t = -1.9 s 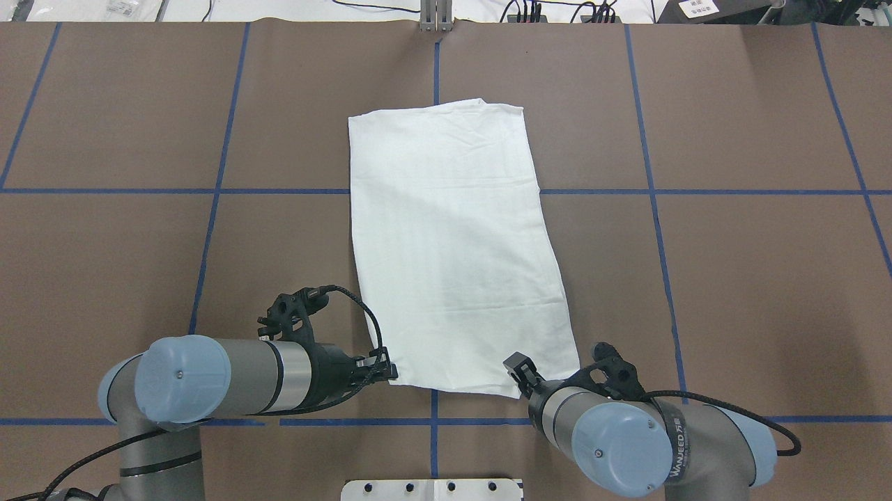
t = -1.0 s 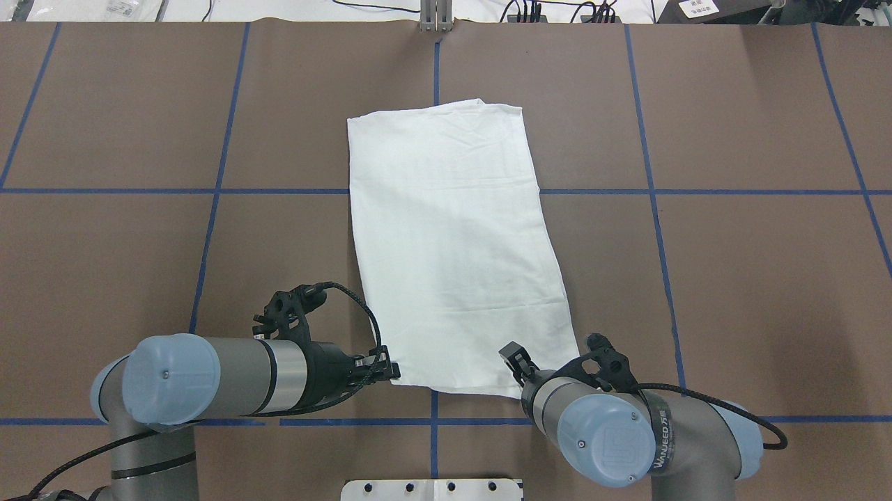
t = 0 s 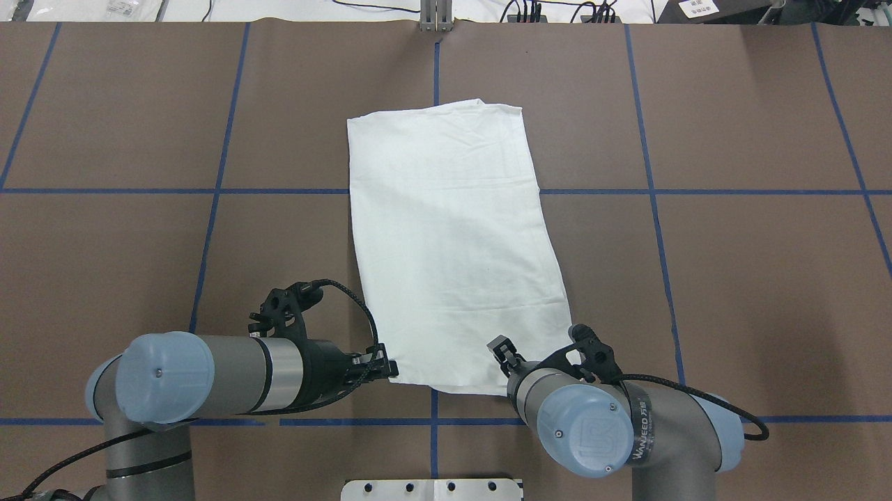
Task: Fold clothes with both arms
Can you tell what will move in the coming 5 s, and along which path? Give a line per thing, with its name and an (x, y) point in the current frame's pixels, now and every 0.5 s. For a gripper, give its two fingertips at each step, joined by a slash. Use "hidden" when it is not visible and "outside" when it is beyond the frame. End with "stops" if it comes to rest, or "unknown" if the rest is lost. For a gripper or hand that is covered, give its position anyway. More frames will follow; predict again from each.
white cloth garment: (457, 249) (457, 249) (457, 249) (457, 249) (457, 249) (457, 249) (457, 254) (457, 273) (456, 293) (455, 302) (454, 283)
robot's left gripper: (395, 369)/(396, 368) (395, 369)/(396, 369) (395, 369)/(396, 369) (395, 369)/(396, 369) (395, 369)/(396, 369) (396, 369)/(397, 369) (396, 369)/(396, 369) (396, 371)/(397, 370) (384, 389)/(386, 389) (367, 357)/(368, 357) (369, 277)/(370, 276)
robot's right gripper: (500, 354)/(529, 394) (501, 349)/(530, 390) (506, 351)/(537, 393) (504, 352)/(533, 392) (503, 354)/(530, 390) (505, 356)/(527, 386) (511, 367)/(513, 369) (512, 366)/(514, 369) (532, 401)/(534, 404) (537, 361)/(540, 364) (521, 277)/(524, 279)

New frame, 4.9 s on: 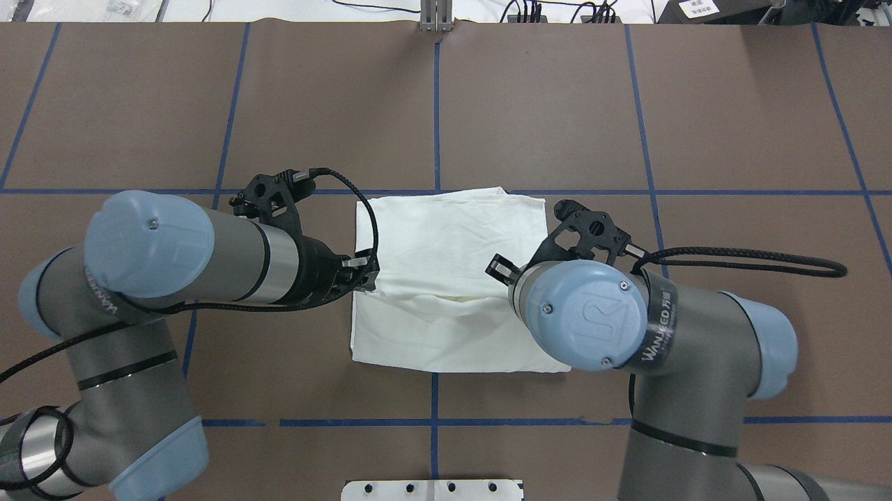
white cloth garment: (454, 284) (454, 274) (451, 256) (446, 246) (443, 244) (443, 244) (443, 244) (443, 244) (443, 243) (448, 238) (452, 233)
robot's left gripper: (370, 285)/(372, 284) (367, 241)/(369, 241) (363, 217)/(364, 217) (351, 203)/(354, 202) (312, 186)/(350, 183) (280, 175)/(329, 175) stops
robot's right gripper: (523, 287)/(526, 289) (504, 235)/(507, 236) (499, 207)/(502, 209) (492, 192)/(500, 195) (458, 168)/(502, 184) (429, 168)/(476, 184) (442, 165)/(473, 175) (457, 165)/(483, 173) (480, 167)/(480, 167) (505, 156)/(505, 156) (485, 150)/(511, 153)

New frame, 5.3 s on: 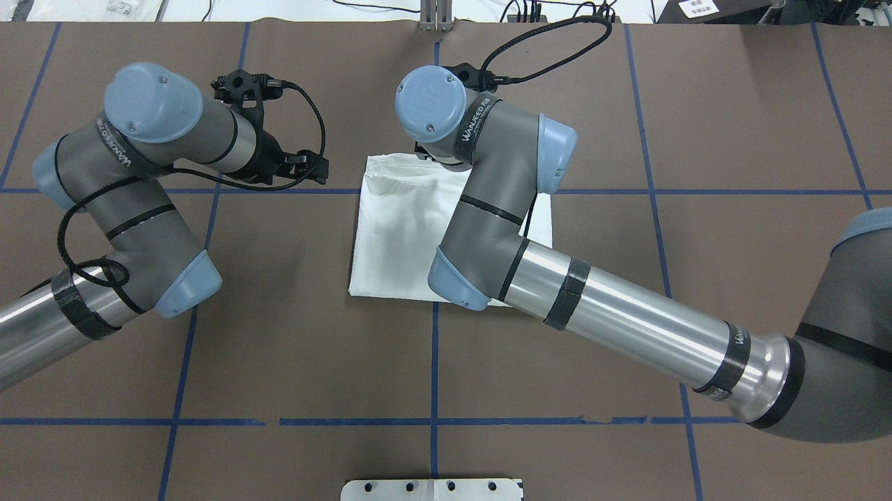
robot's left gripper: (274, 179)/(323, 179) (273, 179)/(322, 179) (273, 179)/(322, 179) (274, 179)/(323, 179) (272, 180)/(321, 181) (205, 178)/(256, 186) (31, 150)/(85, 174) outside outside outside outside
robot's right gripper: (447, 162)/(495, 168) (432, 215)/(481, 217) (465, 181)/(512, 179) (493, 134)/(541, 130) (503, 121)/(552, 115) (609, 99)/(663, 85) (782, 108)/(835, 87) outside outside stops

